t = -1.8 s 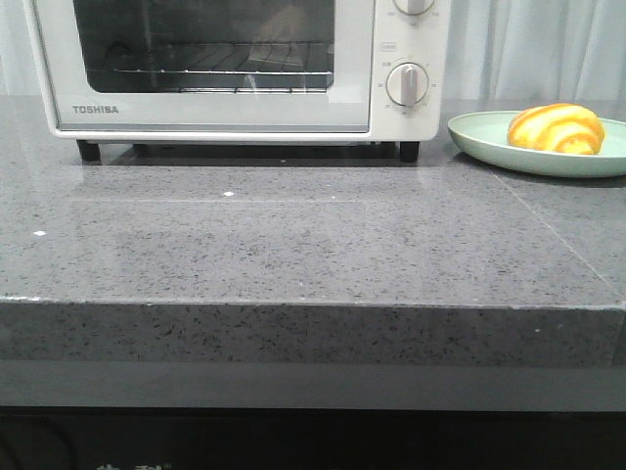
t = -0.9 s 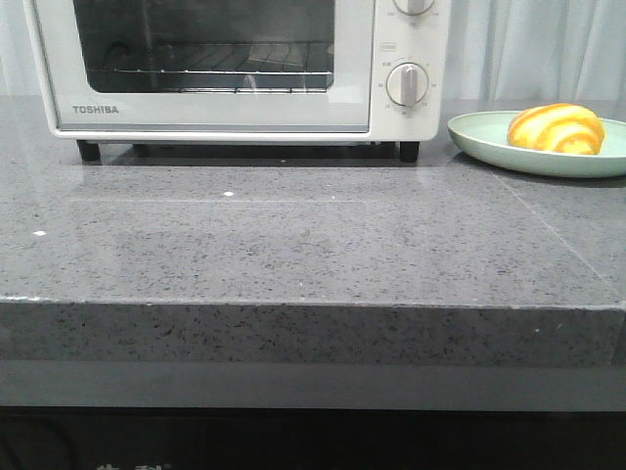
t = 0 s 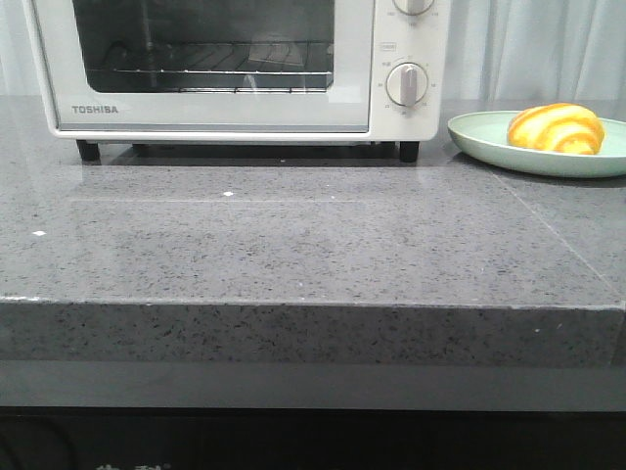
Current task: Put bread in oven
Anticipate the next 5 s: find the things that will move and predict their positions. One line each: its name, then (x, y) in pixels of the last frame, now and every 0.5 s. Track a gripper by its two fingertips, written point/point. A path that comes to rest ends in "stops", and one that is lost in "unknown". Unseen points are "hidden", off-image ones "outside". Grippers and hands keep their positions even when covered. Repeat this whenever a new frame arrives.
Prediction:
oven door with glass window: (205, 64) (205, 64) (205, 64) (205, 64) (205, 64) (205, 64) (205, 64) (204, 66) (196, 151) (194, 170) (194, 170)
wire oven rack: (219, 67) (219, 67) (219, 67) (219, 67) (219, 67) (219, 67) (219, 67) (219, 65) (216, 79) stops

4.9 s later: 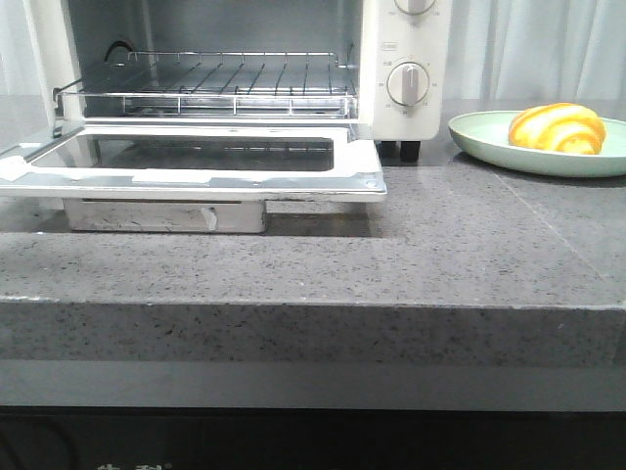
golden croissant: (557, 130) (556, 130) (555, 129) (557, 130) (558, 130) (592, 60) hidden hidden hidden (232, 60) (230, 61)
robot's right gripper: outside (615, 19)/outside (548, 102)/(615, 102) (549, 116)/(588, 118) (553, 114)/(586, 116) (586, 31)/(620, 33) outside outside outside (222, 19)/(253, 20) (222, 20)/(259, 21)

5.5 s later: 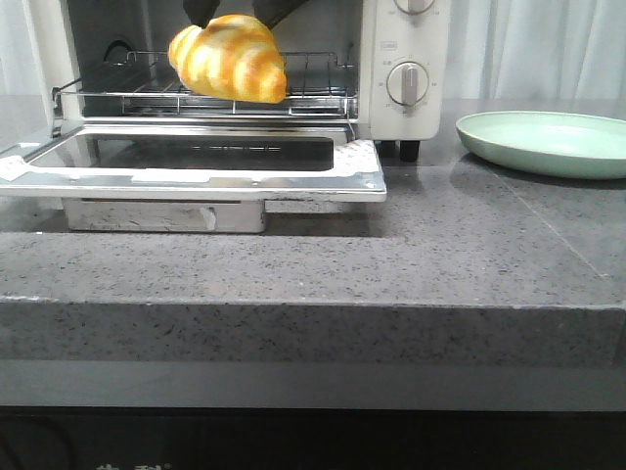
robot's right gripper: (198, 10)/(253, 17) outside outside outside outside outside stops

